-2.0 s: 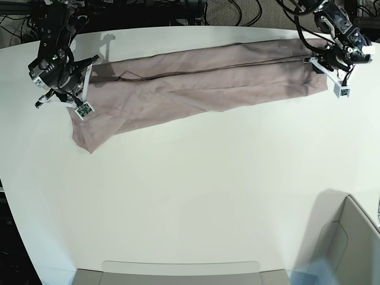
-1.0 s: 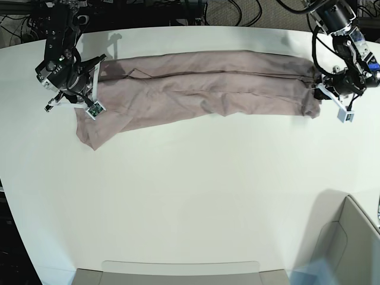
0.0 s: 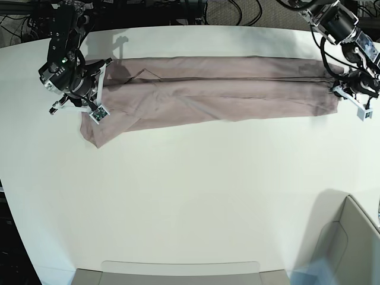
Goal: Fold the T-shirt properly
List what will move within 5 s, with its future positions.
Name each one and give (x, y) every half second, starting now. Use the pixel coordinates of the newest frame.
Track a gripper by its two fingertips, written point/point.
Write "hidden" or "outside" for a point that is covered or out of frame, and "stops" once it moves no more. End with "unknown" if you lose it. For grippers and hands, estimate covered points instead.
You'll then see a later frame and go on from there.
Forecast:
dusty pink T-shirt: (199, 93) (195, 94) (186, 94) (175, 94) (171, 94) stops
robot's left gripper: (337, 89)/(335, 89) (323, 91)/(322, 90) (272, 93)/(270, 92) (225, 93)/(224, 92) (210, 91)/(208, 90) (216, 96)/(207, 92) (206, 107)/(200, 102) (238, 95)/(237, 95) (236, 95)/(236, 95) (237, 95)/(236, 95) (232, 84)/(232, 84)
robot's right gripper: (92, 96)/(92, 96) (92, 96)/(92, 96) (93, 95)/(92, 96) (93, 95)/(92, 95) (93, 92)/(93, 92) (94, 92)/(94, 92) (94, 91)/(94, 92) (92, 100)/(92, 100) (94, 92)/(87, 98) (49, 120)/(42, 122) (74, 117)/(68, 119)

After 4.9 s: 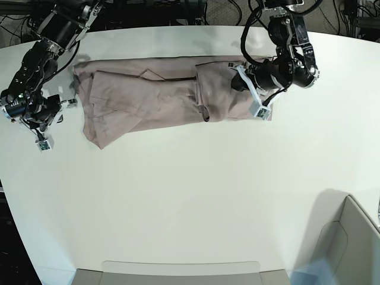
dusty pink T-shirt: (171, 94) (171, 94) (171, 94) (171, 94) (173, 94) (168, 95) (157, 99) (158, 102) (169, 104) (178, 102) (179, 101)
robot's left gripper: (232, 85)/(232, 84) (233, 84)/(233, 84) (235, 84)/(235, 84) (237, 84)/(236, 84) (237, 84)/(236, 84) (237, 84)/(237, 84) (233, 94)/(233, 94) (287, 84)/(286, 84) (296, 76)/(296, 76) stops
robot's right gripper: (60, 119)/(53, 120) (83, 113)/(76, 115) (85, 99)/(79, 100) (84, 99)/(75, 101) (114, 105)/(105, 107) (114, 106)/(113, 106) (68, 119)/(66, 119) (89, 132)/(86, 133) (152, 127)/(149, 128) (189, 117)/(187, 118) (202, 101)/(195, 106)

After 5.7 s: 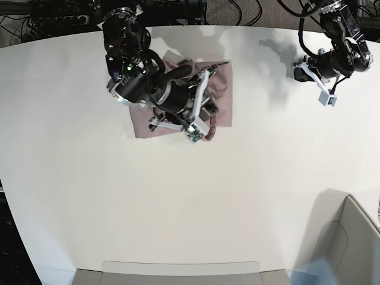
dusty pink T-shirt: (179, 99) (179, 99) (180, 95) (180, 94) (180, 94) (180, 94) (193, 123) (197, 130) (213, 139) (233, 149) (243, 153)
robot's left gripper: (295, 75)/(295, 75) (292, 74)/(292, 74) (292, 74)/(292, 74) (292, 74)/(292, 74) (248, 94)/(248, 94) (195, 51)/(195, 51) (249, 111)/(249, 111) (199, 111)/(198, 111) (174, 115)/(173, 115) (229, 114)/(229, 114) (242, 139)/(242, 138)
robot's right gripper: (215, 108)/(208, 115) (178, 98)/(178, 98) (220, 74)/(220, 74) (233, 92)/(233, 92) (123, 124)/(123, 125) (110, 113)/(110, 113) (114, 94)/(114, 94) (78, 100)/(78, 100) (74, 75)/(73, 75) (76, 71)/(76, 71) (80, 67)/(79, 67)

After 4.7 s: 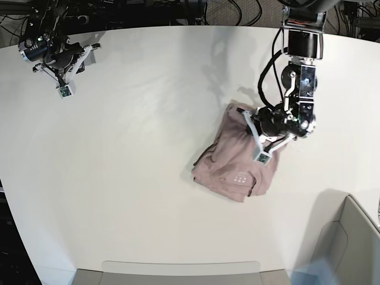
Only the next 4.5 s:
dusty pink T-shirt: (241, 154) (244, 153) (246, 151) (275, 159) (292, 161) (302, 160) stops
robot's left gripper: (252, 124)/(252, 124) (240, 148)/(239, 147) (232, 146)/(232, 146) (264, 160)/(264, 160) (293, 180)/(293, 180) (307, 140)/(307, 140) (292, 61)/(292, 60) (279, 7)/(279, 7) outside (270, 6)/(269, 6)
robot's right gripper: (81, 70)/(80, 70) (79, 66)/(79, 66) (79, 63)/(79, 63) (78, 64)/(78, 64) (77, 76)/(77, 76) (81, 74)/(81, 74) (72, 25)/(71, 25) outside outside outside

